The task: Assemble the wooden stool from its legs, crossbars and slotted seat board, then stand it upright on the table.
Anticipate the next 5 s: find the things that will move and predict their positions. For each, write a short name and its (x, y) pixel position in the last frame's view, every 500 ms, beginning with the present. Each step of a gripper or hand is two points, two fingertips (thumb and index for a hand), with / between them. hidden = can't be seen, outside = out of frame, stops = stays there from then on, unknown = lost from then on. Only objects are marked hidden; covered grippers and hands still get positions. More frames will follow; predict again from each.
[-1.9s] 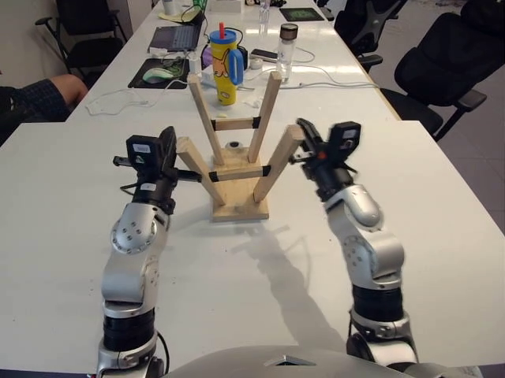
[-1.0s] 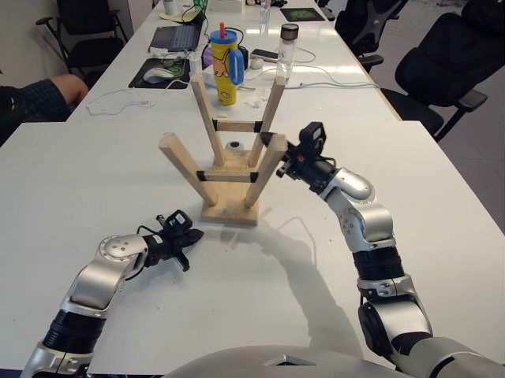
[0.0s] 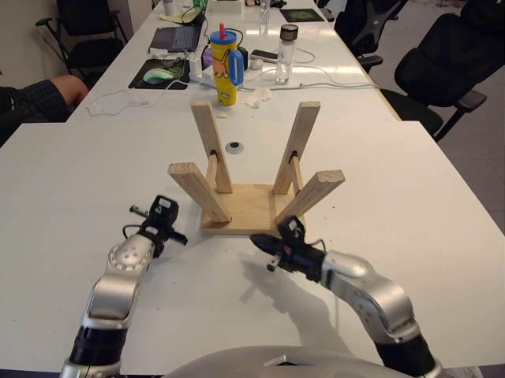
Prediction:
wooden stool: (254, 180) (259, 172) (263, 165) (266, 160) (264, 168) (261, 172) (255, 165) (249, 158) (244, 152) (243, 146) (226, 117)
left gripper: (168, 202)/(172, 203) (181, 202)/(185, 204) (195, 203)/(198, 205) (210, 205)/(213, 207) (233, 211)/(238, 217) (249, 215)/(257, 224) (238, 205)/(250, 219) (226, 196)/(244, 214) (219, 189)/(239, 207) (228, 179)/(241, 187) (208, 129)/(216, 128)
right gripper: (250, 238)/(252, 235) (275, 222)/(277, 219) (300, 206)/(302, 203) (324, 189)/(326, 186) (340, 165)/(343, 163) (348, 151)/(352, 149) (323, 174)/(326, 172) (298, 197)/(301, 194) (278, 216)/(280, 213) stops

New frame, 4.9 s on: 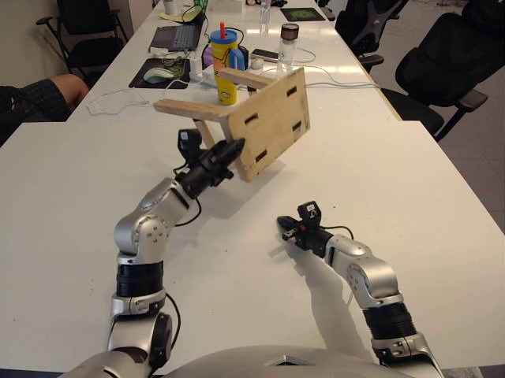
wooden stool: (245, 120) (151, 106) (147, 107) (143, 108) (134, 104) (124, 98) (120, 96) stops
left gripper: (234, 138)/(245, 140) (103, 92)/(99, 80) (148, 129)/(149, 123) (193, 167)/(199, 166) (140, 174)/(143, 176) (103, 148)/(107, 150) (86, 101)/(91, 102) (108, 121)/(113, 122) (163, 121)/(174, 120) (201, 120)/(204, 120) (210, 113)/(213, 112)
right gripper: (277, 220)/(279, 217) (272, 216)/(275, 213) (271, 217)/(273, 214) (269, 218)/(272, 215) (267, 217)/(270, 214) (266, 216)/(268, 213) (264, 215)/(266, 211) (268, 212)/(270, 209) (290, 157)/(293, 154) (309, 129)/(313, 128) (311, 120)/(315, 120)
human hand on the right: outside outside outside outside outside outside (33, 91)/(39, 94) (38, 97)/(46, 102) (37, 107)/(42, 113) (17, 94)/(23, 99) (67, 102)/(68, 109)

